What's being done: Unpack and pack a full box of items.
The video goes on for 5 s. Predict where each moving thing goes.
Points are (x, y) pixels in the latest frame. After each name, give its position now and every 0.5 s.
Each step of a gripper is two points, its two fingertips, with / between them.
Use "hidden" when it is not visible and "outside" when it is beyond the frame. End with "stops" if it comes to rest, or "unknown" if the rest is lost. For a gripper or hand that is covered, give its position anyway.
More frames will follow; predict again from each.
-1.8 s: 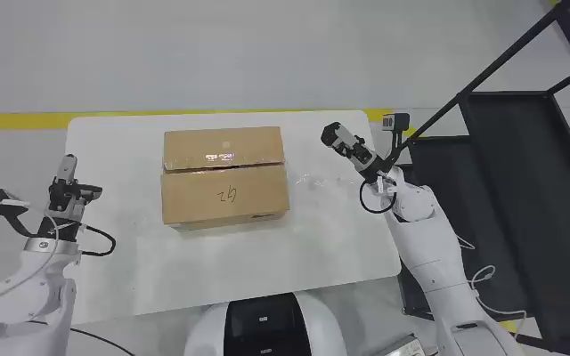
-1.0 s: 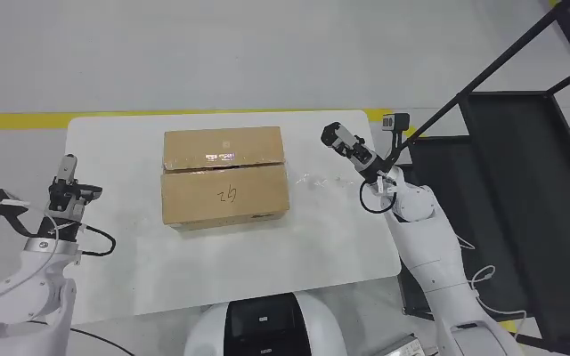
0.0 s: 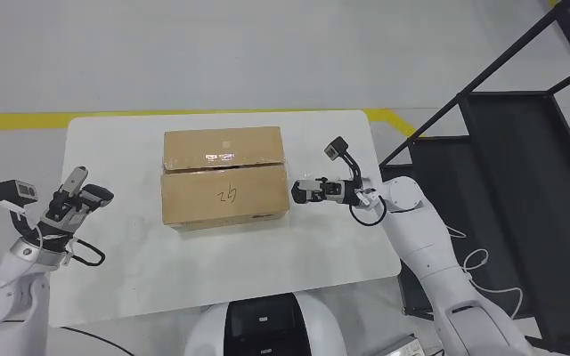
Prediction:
brown cardboard box: (224, 178) (224, 178) (224, 178) (222, 177) (222, 177) (222, 182) (224, 190) (224, 190) (221, 190) stops
robot's right gripper: (300, 184)/(292, 192) (300, 183)/(292, 192) (294, 180)/(295, 180) (280, 171)/(280, 171) (287, 166)/(274, 174) (287, 223)/(272, 228) (273, 273)/(273, 262) (266, 261)/(277, 249) (274, 213)/(274, 215) (271, 171)/(272, 181) (268, 162)/(269, 175)

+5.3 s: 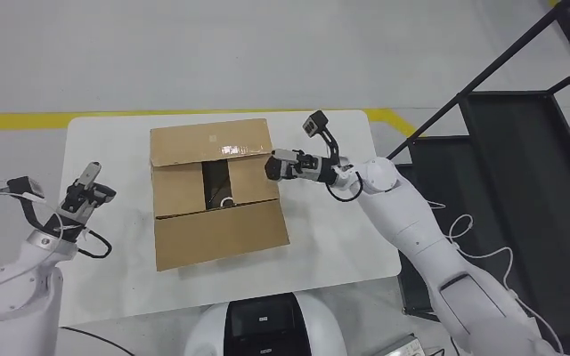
brown cardboard box: (217, 189) (217, 189) (225, 191) (232, 193) (240, 195) (240, 195) (240, 195) (240, 191) (239, 180) (239, 181) (238, 185)
black T-handle hex key: (224, 180) (224, 180) (231, 182) (240, 184) (247, 185) stops
robot's left gripper: (108, 183)/(95, 164) (113, 174)/(107, 153) (145, 149)/(139, 127) (171, 148)/(162, 128) (143, 144)/(132, 125) (115, 150)/(92, 133) stops
robot's right gripper: (276, 152)/(266, 168) (309, 157)/(291, 170) (320, 167)/(300, 178) (317, 174)/(298, 184) (312, 181)/(305, 197) (294, 171)/(291, 194) (282, 147)/(280, 171) (276, 120)/(272, 136) (271, 101)/(272, 109) (252, 109)/(270, 104) (248, 121)/(274, 111)

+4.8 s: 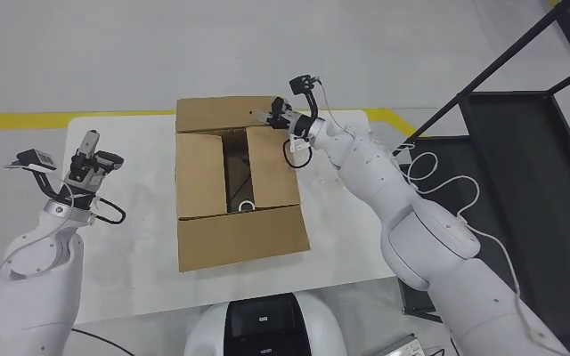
brown cardboard box: (239, 182) (237, 188) (235, 185) (235, 184) (235, 184) (235, 184) (235, 184) (235, 184) (233, 183) (226, 181) (219, 179)
robot's left gripper: (115, 150)/(92, 133) (115, 150)/(92, 133) (115, 150)/(92, 133) (115, 150)/(92, 133) (115, 150)/(92, 133) (128, 151)/(109, 137) (128, 151)/(109, 137) (128, 151)/(109, 137) (128, 151)/(109, 137) (100, 140)/(71, 125) (83, 127)/(41, 115)
robot's right gripper: (250, 114)/(275, 105) (250, 119)/(274, 112) (250, 108)/(267, 104) (241, 114)/(247, 129) (251, 160)/(257, 168) (235, 180)/(250, 184) (236, 180)/(250, 185) (193, 201)/(228, 200) (183, 188)/(209, 196) (159, 176)/(175, 178) (114, 217)/(142, 212)

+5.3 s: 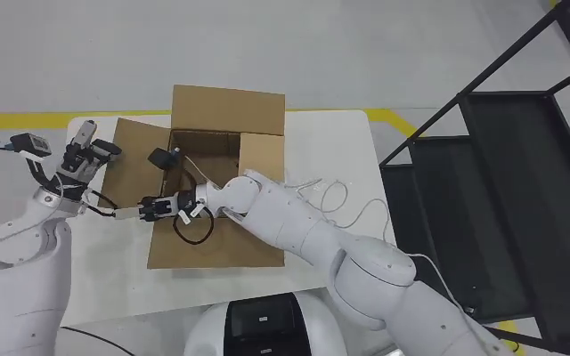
brown cardboard box: (216, 178) (220, 179) (233, 181) (240, 182) stops
black T-handle hex key: hidden (235, 190) (247, 189) (253, 189) stops
robot's left gripper: (114, 140)/(89, 123) (143, 173)/(137, 151) (172, 181)/(169, 162) (139, 146)/(130, 129) (197, 141)/(192, 130) (249, 164)/(260, 157) (261, 156)/(272, 144) (295, 137)/(295, 120) (312, 137)/(317, 124) (237, 110)/(240, 102) (174, 129)/(168, 113)
robot's right gripper: (114, 215)/(145, 209) (133, 146)/(160, 140) (167, 135)/(195, 129) (197, 151)/(227, 146) (277, 160)/(296, 162) (303, 176)/(316, 178) (300, 186)/(308, 187) (299, 191)/(301, 187) (309, 188)/(329, 198) (301, 196)/(323, 212) (292, 201)/(317, 216)

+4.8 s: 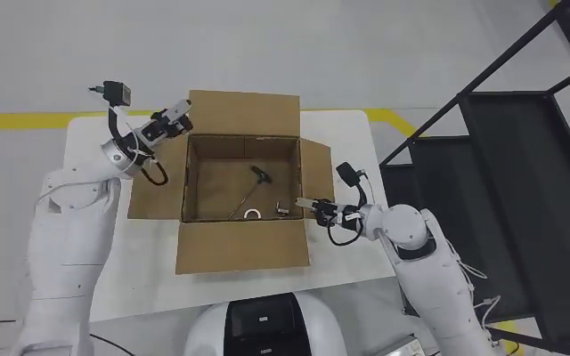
robot's left gripper: (191, 114)/(188, 104) (148, 139)/(139, 122) (111, 157)/(99, 136) stops
robot's right gripper: (295, 200)/(320, 215) (279, 185)/(307, 191) (212, 208)/(249, 190) (204, 213)/(243, 189) (204, 213)/(243, 189) (204, 213)/(243, 189) (204, 213)/(243, 189) (216, 208)/(251, 177) (235, 199)/(264, 168) (244, 194)/(262, 175) (246, 183)/(267, 165)

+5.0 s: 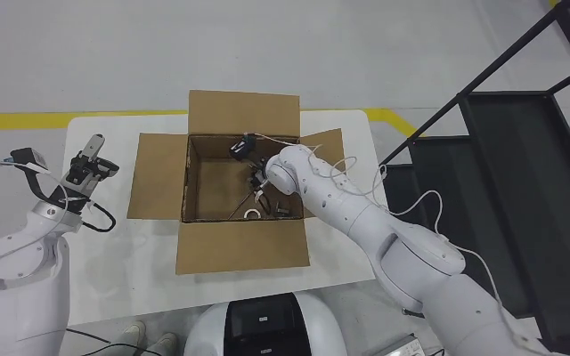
black T-handle hex key: (253, 189) (253, 189) (246, 191) (238, 184) (228, 191) (228, 191) (228, 191) (228, 191) (228, 187) (230, 170) (242, 165)
robot's right gripper: (246, 183)/(267, 165) (250, 182)/(265, 170) (254, 174)/(255, 173) (251, 158)/(252, 157) (256, 178)/(259, 175) (234, 199)/(265, 168) (240, 189)/(258, 172) (243, 190)/(257, 176) (248, 174)/(249, 174) (248, 157)/(249, 156) (265, 159)/(266, 158)

